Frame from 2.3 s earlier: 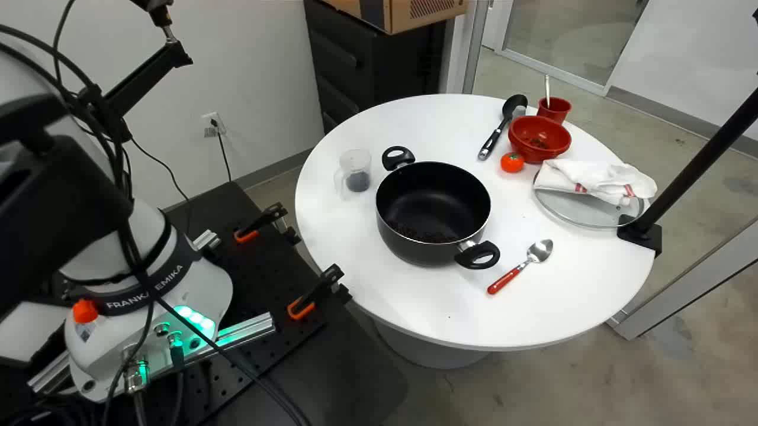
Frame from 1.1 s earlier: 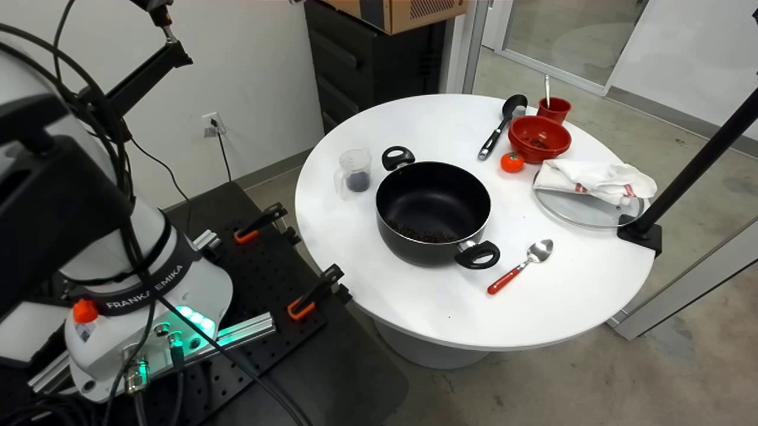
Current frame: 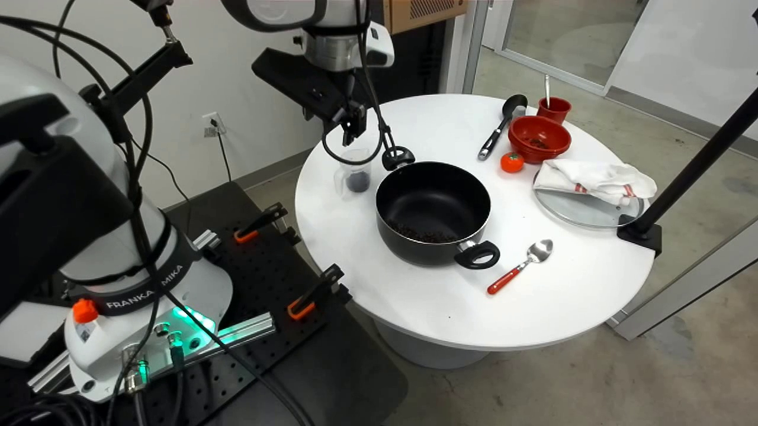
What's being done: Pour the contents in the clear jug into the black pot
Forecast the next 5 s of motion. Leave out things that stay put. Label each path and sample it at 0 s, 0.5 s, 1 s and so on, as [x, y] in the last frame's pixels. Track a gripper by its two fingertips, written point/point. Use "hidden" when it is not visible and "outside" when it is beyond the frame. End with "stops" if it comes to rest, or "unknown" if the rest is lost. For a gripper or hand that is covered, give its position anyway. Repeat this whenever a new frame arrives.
gripper: [348, 144]/[313, 121] [349, 171]/[317, 148] [358, 178]/[326, 155] [365, 195]/[335, 176] [343, 187]/[313, 171] [344, 168]/[317, 154] [351, 179]/[325, 166] [352, 185]/[335, 176] [357, 187]/[343, 180] [363, 193]/[338, 181] [351, 185]/[326, 173]

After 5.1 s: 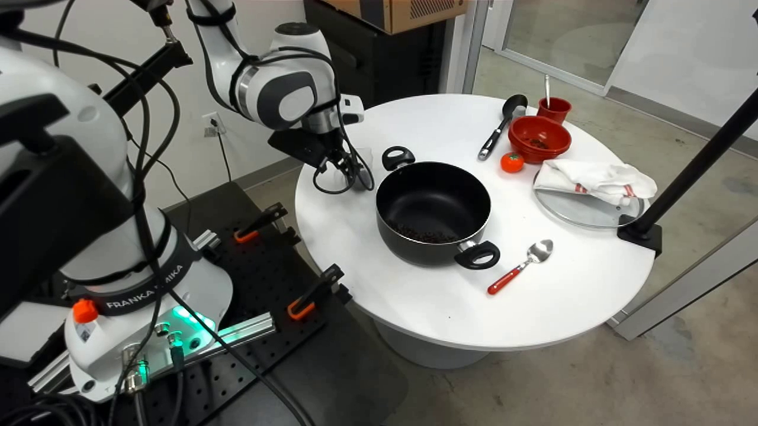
clear plastic jug: [355, 170] [356, 170] [356, 168] [358, 148] [373, 85] [420, 94] [411, 100] [422, 143] [417, 183] [399, 196] [395, 185]
gripper: [350, 183]/[325, 171] [350, 180]/[328, 168] [345, 179]/[337, 175] [342, 160]/[336, 155] [355, 89]/[349, 84] [414, 106]/[407, 103] [389, 97]/[382, 92] [405, 132]/[397, 124] [401, 185]/[396, 175] [378, 188]/[377, 179] [381, 165]/[383, 157]

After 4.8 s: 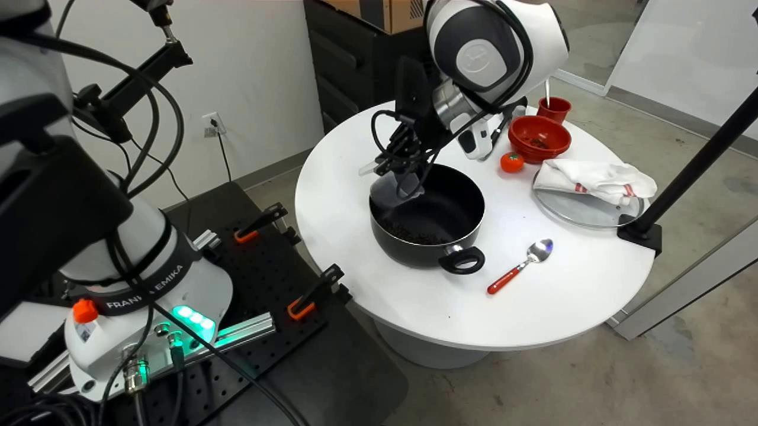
clear plastic jug: [396, 188] [394, 179] [392, 170] [388, 167] [383, 165] [383, 151] [389, 146] [386, 154] [377, 150] [379, 144] [379, 132]
black pot: [426, 213] [423, 211] [420, 209] [416, 207] stops
gripper: [378, 176]/[379, 167] [385, 151]/[387, 143] [387, 150]/[391, 143] [388, 151]/[393, 145] [382, 150]/[387, 144] [384, 132]/[389, 125] [394, 130]/[401, 124] [390, 140]/[397, 135] [384, 138]/[391, 133] [388, 131]/[395, 127] [392, 121]/[399, 117]

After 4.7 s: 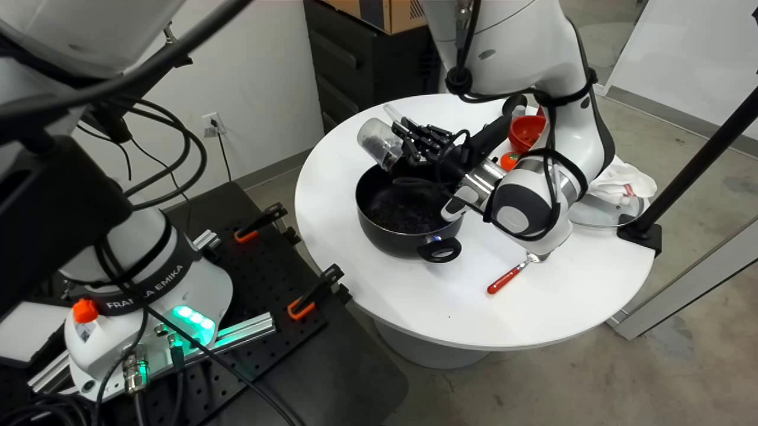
clear plastic jug: [380, 141] [378, 127] [378, 122] [378, 144] [361, 148] [330, 87] [318, 65] [308, 47] [297, 28] [314, 11] [342, 5]
gripper: [391, 128]/[398, 124] [391, 117]/[399, 114] [394, 110]/[401, 107] [389, 131]/[396, 126] [364, 136]/[370, 129] [328, 73]/[331, 63] [274, 51]/[274, 40] [259, 44]/[255, 32] [284, 34]/[278, 24] [301, 16]/[293, 10] outside

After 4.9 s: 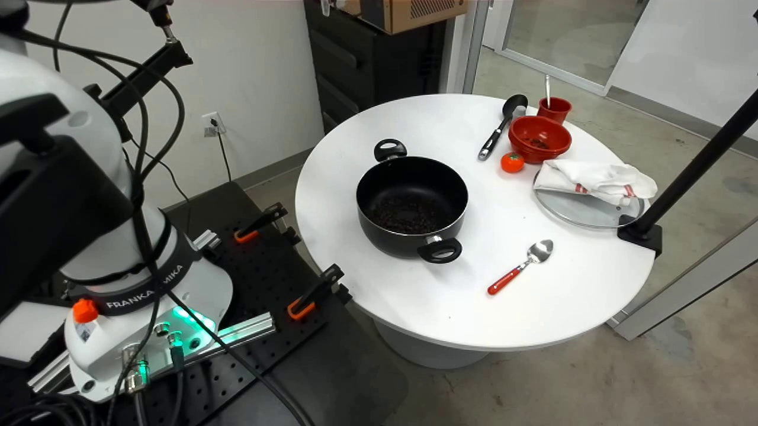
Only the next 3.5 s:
clear plastic jug: [336, 2] [375, 21] [401, 51] [426, 83] [451, 114] stops
gripper: outside [373, 30]/[365, 27] [402, 67]/[395, 64] [433, 106]/[425, 103] [448, 120]/[441, 117] [457, 117]/[437, 109] [446, 75]/[421, 60] [439, 3]/outside

